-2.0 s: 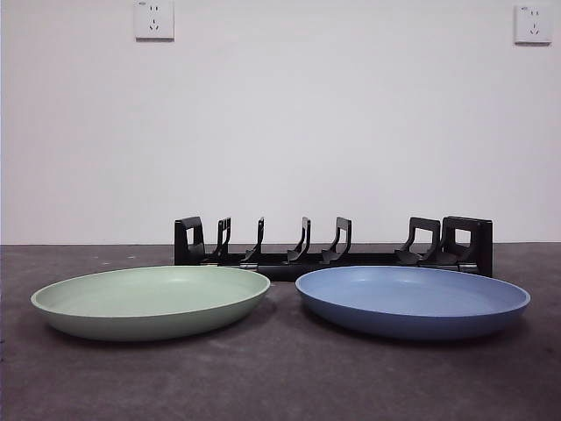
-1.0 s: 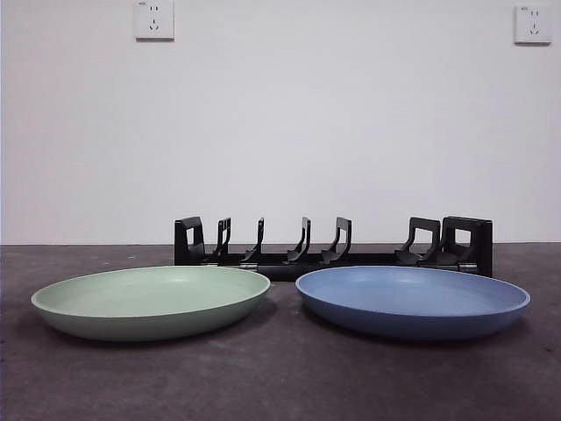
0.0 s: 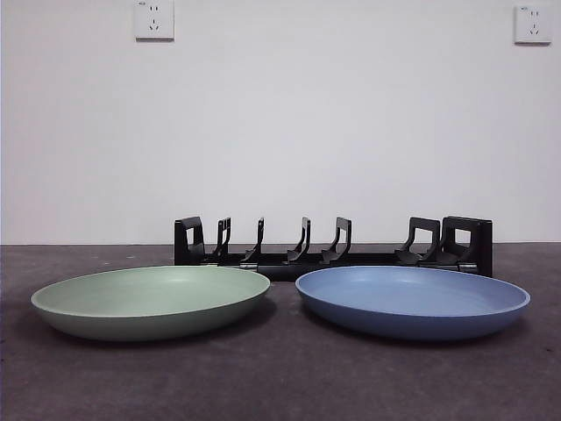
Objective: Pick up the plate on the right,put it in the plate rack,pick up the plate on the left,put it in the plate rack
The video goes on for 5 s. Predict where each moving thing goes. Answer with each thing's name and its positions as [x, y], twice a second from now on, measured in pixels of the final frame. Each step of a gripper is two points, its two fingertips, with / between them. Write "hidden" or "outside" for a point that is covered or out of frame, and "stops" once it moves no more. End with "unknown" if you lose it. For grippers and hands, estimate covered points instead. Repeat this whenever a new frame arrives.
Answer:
blue plate: [412, 301] [412, 301] [412, 301] [412, 301] [412, 301] [409, 300] [396, 250] [389, 74] [374, 26] [366, 27] [337, 40]
left gripper: outside outside outside outside outside outside outside outside [266, 71]/[285, 4] [282, 46]/[283, 35] [287, 47]/[283, 39]
right gripper: outside outside [521, 77]/[559, 101] [471, 225]/[558, 249] [463, 276]/[543, 296] [474, 293]/[521, 295] [477, 239]/[487, 240] [473, 75]/[482, 80] [455, 58]/[460, 68] [453, 56]/[458, 67] [431, 18]/[454, 73]

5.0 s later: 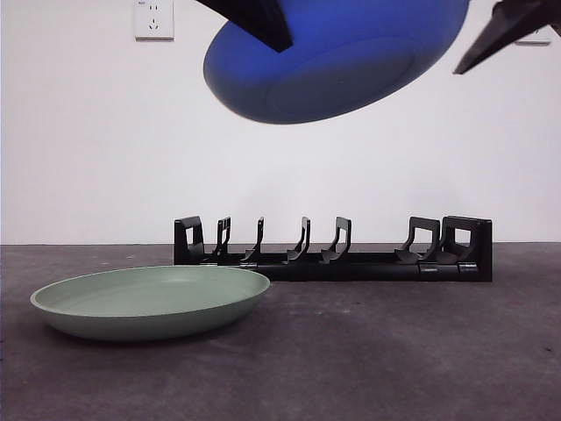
blue plate: [337, 39] [307, 46] [268, 70] [261, 142] [251, 193] [251, 199] stops
left gripper: [286, 48]/[282, 39] [295, 24]/[288, 20] [282, 34]/[273, 33] [278, 116]/[270, 114] [271, 175]/[262, 173] [271, 189]/[259, 188] outside outside outside outside outside
right gripper: [431, 18]/[454, 73] outside outside outside outside outside outside [276, 134]/[324, 163] [248, 230]/[298, 245] [234, 273]/[281, 283] [236, 281]/[270, 287]

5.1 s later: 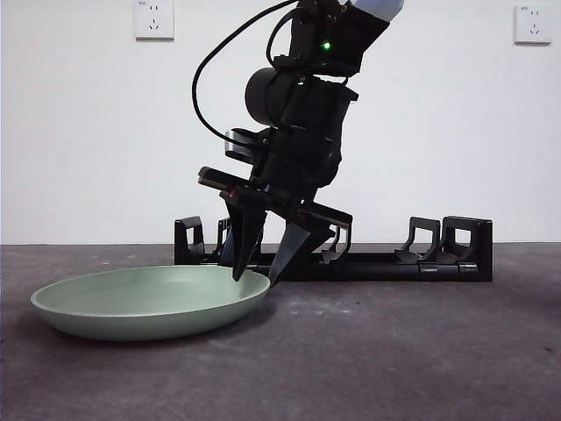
green plate: [151, 302] [150, 302] [149, 303] [153, 303] [190, 83] [214, 32] [223, 25] [224, 36] [259, 43] [335, 42] [356, 84]
left gripper: outside outside outside outside [28, 12]/[48, 0] [87, 43]/[111, 0] [129, 41]/[138, 17] [147, 33]/[148, 22] [156, 31]/[155, 20] outside [382, 74]/[373, 72]
right gripper: [237, 282]/[269, 287] [238, 282]/[266, 286] [249, 282]/[262, 283] [262, 275]/[271, 275] [310, 81]/[318, 84] [324, 46]/[332, 51] [335, 43]/[343, 49] [331, 41]/[349, 55] [323, 37]/[352, 59] outside outside

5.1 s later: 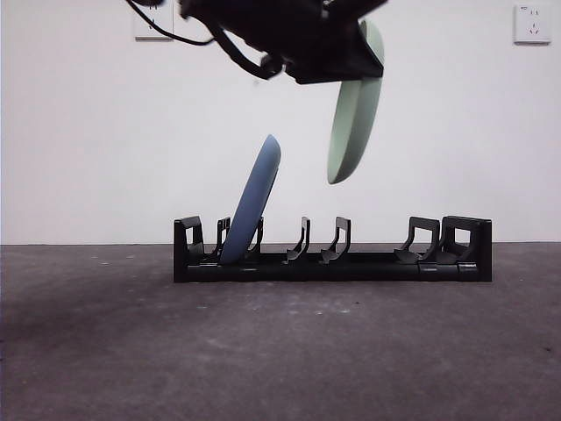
green plate: [356, 102] [331, 147] [335, 160] [337, 180] [339, 193] [340, 200] stops
left gripper: [382, 74]/[373, 72] [358, 128]/[349, 126] [362, 140]/[353, 138] [363, 160]/[355, 158] [365, 174]/[355, 172] [368, 183]/[355, 183] outside outside outside outside outside

